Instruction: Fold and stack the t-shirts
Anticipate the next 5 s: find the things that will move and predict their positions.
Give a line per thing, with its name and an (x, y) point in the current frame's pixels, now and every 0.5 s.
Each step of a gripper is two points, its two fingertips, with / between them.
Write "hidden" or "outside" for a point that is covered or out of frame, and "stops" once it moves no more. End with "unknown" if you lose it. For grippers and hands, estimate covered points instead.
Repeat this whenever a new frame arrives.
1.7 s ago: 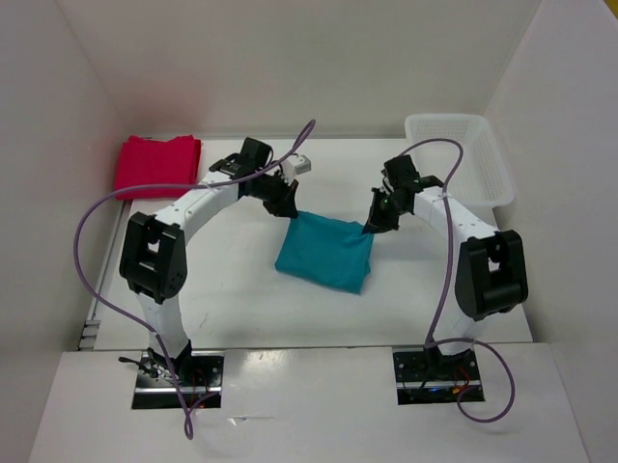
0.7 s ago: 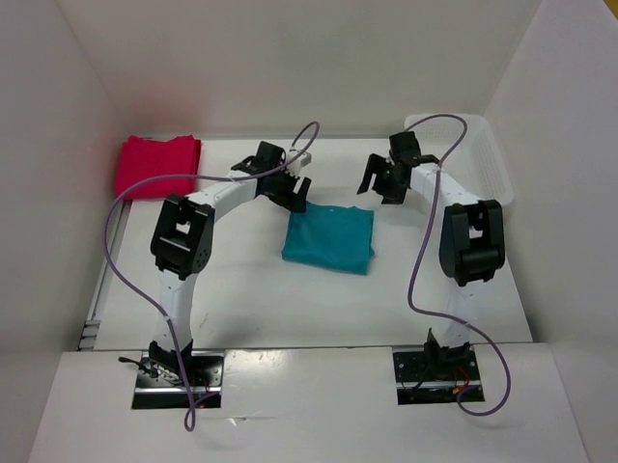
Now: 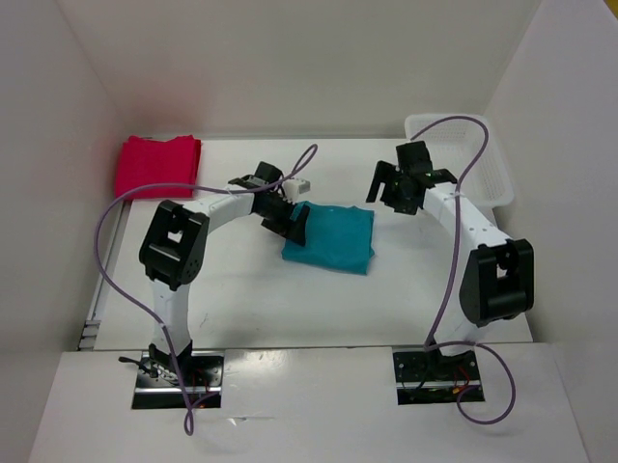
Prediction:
teal t-shirt: (329, 238) (334, 238) (316, 222) (259, 188) (201, 161) (176, 158) (166, 160) (156, 163) stops
robot's left gripper: (286, 235)/(304, 244) (303, 240)/(303, 240) (286, 209)/(286, 209) (237, 164)/(237, 164) (183, 133)/(183, 133) (127, 145)/(127, 145) (102, 141)/(133, 153) (80, 152)/(117, 159) (105, 210)/(139, 213) (110, 160)/(138, 161) (122, 132)/(151, 137)
robot's right gripper: (369, 200)/(394, 209) (377, 191)/(404, 200) (381, 190)/(408, 199) (384, 189)/(411, 198) (385, 188)/(413, 197) (386, 187)/(414, 195) (385, 182)/(412, 190) (386, 181)/(418, 189) (393, 193)/(426, 199) (390, 202)/(422, 207) (381, 215)/(413, 219)

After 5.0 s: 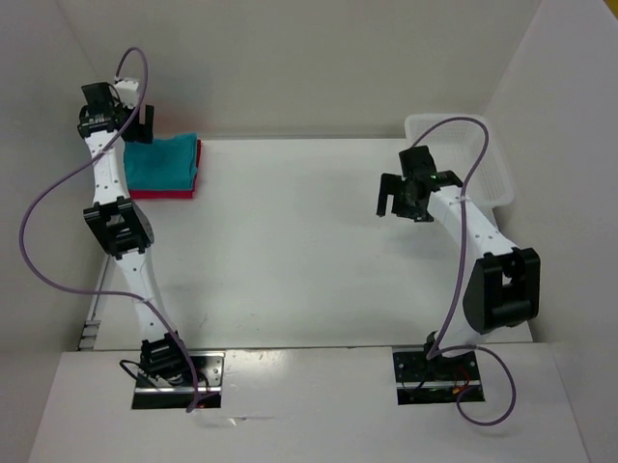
robot's left gripper: (123, 132)/(152, 136) (101, 147)/(130, 148) (97, 144)/(128, 148) (96, 142)/(127, 148) (79, 131)/(113, 137) (83, 132)/(112, 150) (97, 147)/(119, 169) (95, 151)/(117, 172) (90, 147)/(117, 166) (2, 157)/(46, 158) (63, 205)/(106, 209)
robot's right gripper: (382, 215)/(414, 219) (352, 214)/(384, 214) (343, 221)/(375, 219) (342, 221)/(374, 218) (340, 225)/(371, 220) (341, 224)/(373, 219) (342, 224)/(374, 218) (343, 223)/(374, 218) (344, 221)/(376, 215) (379, 198)/(413, 200) (397, 197)/(430, 206)

